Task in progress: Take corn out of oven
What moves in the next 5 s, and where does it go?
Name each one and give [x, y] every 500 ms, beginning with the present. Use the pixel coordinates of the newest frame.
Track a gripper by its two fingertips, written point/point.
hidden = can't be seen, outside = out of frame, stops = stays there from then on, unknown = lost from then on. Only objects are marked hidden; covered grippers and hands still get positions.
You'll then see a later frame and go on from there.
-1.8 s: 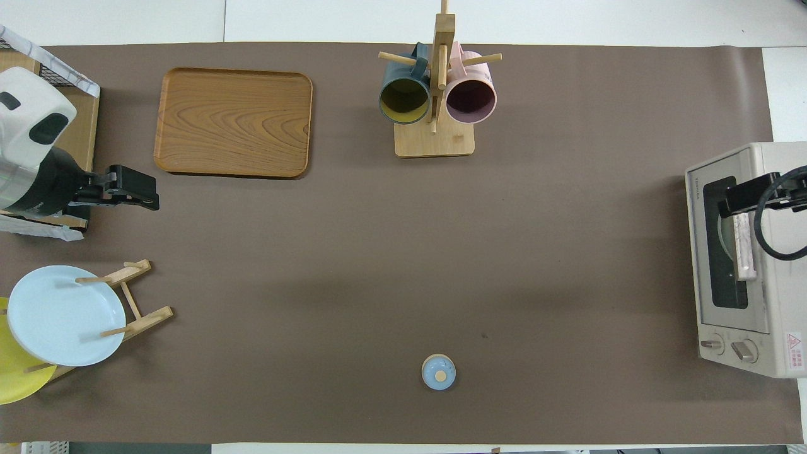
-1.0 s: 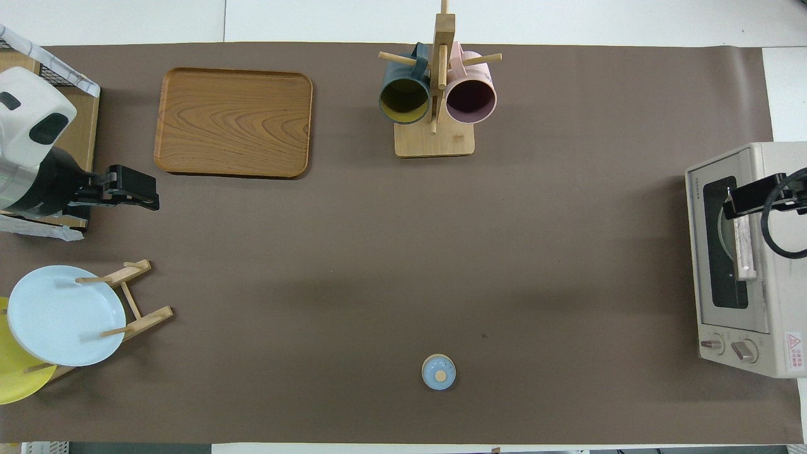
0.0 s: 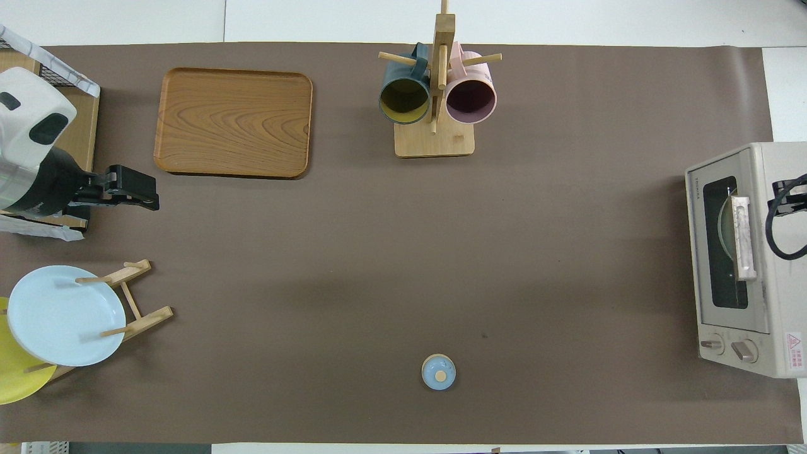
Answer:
toaster oven door: [728, 240] [728, 240] [728, 240] [728, 240] [726, 240] [709, 241] [685, 243] [670, 245] [660, 247] stops
robot's right gripper: [776, 208]/[775, 208] [753, 225]/[752, 225] [751, 232]/[751, 232] [754, 234]/[753, 234] [746, 232]/[745, 232] [717, 232]/[716, 232] [657, 233]/[657, 233] [621, 231]/[621, 231] [610, 233]/[610, 233] [595, 243]/[595, 243] [594, 229]/[579, 228]

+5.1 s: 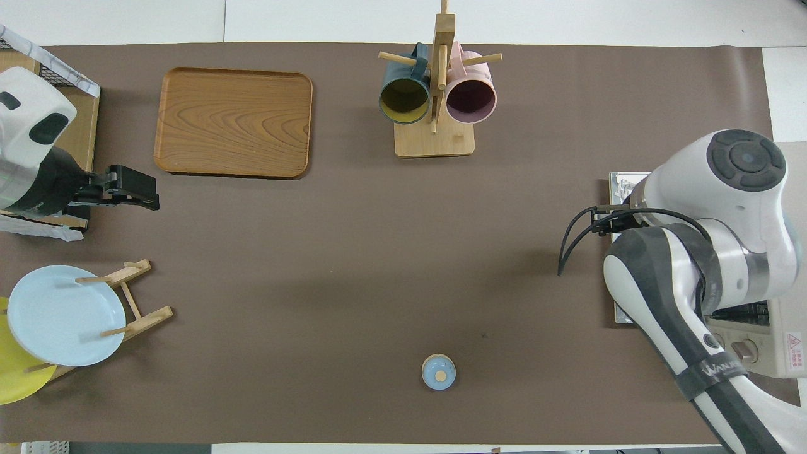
light green plate: hidden hidden [715, 227] [712, 230] hidden hidden hidden [415, 262] stops
yellow corn cob: hidden hidden [706, 233] [704, 235] hidden hidden hidden [427, 262] stops
robot's right gripper: [623, 230]/[599, 229] [691, 239]/[650, 237] [688, 241]/[656, 242] [664, 241]/[663, 241] [626, 235]/[625, 235] [512, 232]/[511, 232] [413, 223]/[412, 223] [374, 253]/[373, 253] [374, 255]/[370, 255] [387, 246]/[347, 243] [448, 238]/[401, 242]

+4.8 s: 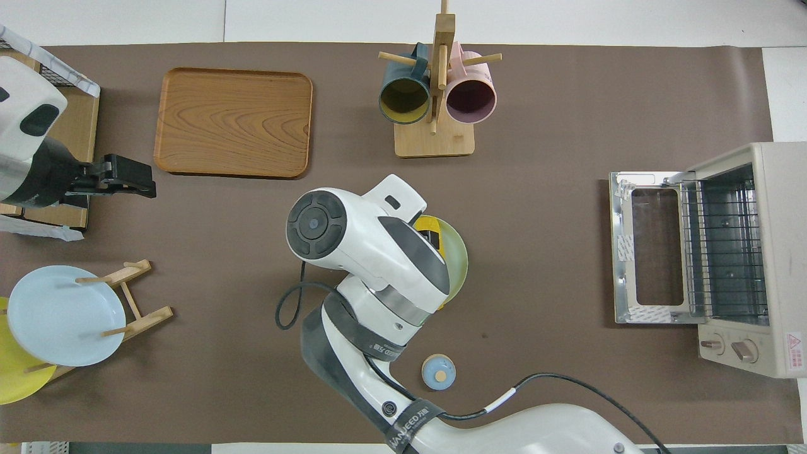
toaster oven door: [654, 247] [654, 247] [654, 247] [654, 247] [654, 247] [654, 247] [654, 247] [660, 247] [694, 243] [726, 240] [728, 240]
yellow corn cob: [431, 262] [431, 262] [431, 262] [431, 262] [431, 262] [431, 262] [428, 261] [417, 253] [363, 212] [277, 151] [246, 110]
robot's left gripper: [145, 185]/[79, 196] [199, 195]/[135, 202] [324, 208]/[268, 216] [414, 225]/[366, 231] [437, 243]/[390, 245] [448, 257]/[402, 258] [447, 258]/[407, 258] [439, 257]/[414, 257] [377, 201]/[349, 204] [279, 139]/[252, 144] [259, 102]/[233, 108]
robot's right gripper: [423, 243]/[374, 245] [498, 243]/[477, 243] [527, 247]/[527, 247] [548, 247]/[548, 247] [581, 240]/[581, 240] [591, 241]/[590, 241] [600, 249]/[599, 249] [610, 249]/[610, 249] [687, 243]/[687, 243] [747, 243]/[747, 243] [762, 237]/[758, 238]

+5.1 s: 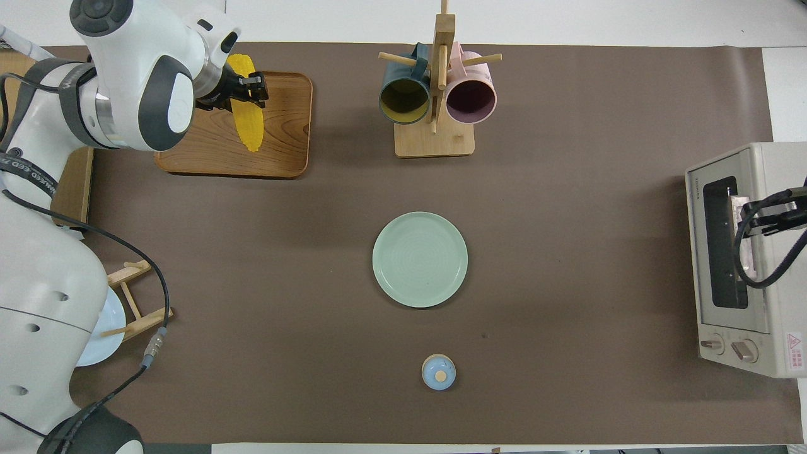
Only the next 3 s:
yellow corn cob: [246, 102] [234, 94] [230, 99] stops
robot's left gripper: [257, 97]/[232, 102] [245, 88]/[220, 92] [241, 95]/[217, 98] [246, 95]/[208, 99] [212, 92]/[161, 97] [158, 143]/[95, 150] [151, 214]/[85, 222]
robot's right gripper: [763, 228]/[747, 230] [790, 207]/[720, 215] [791, 212]/[720, 217] [797, 218]/[727, 220] stops

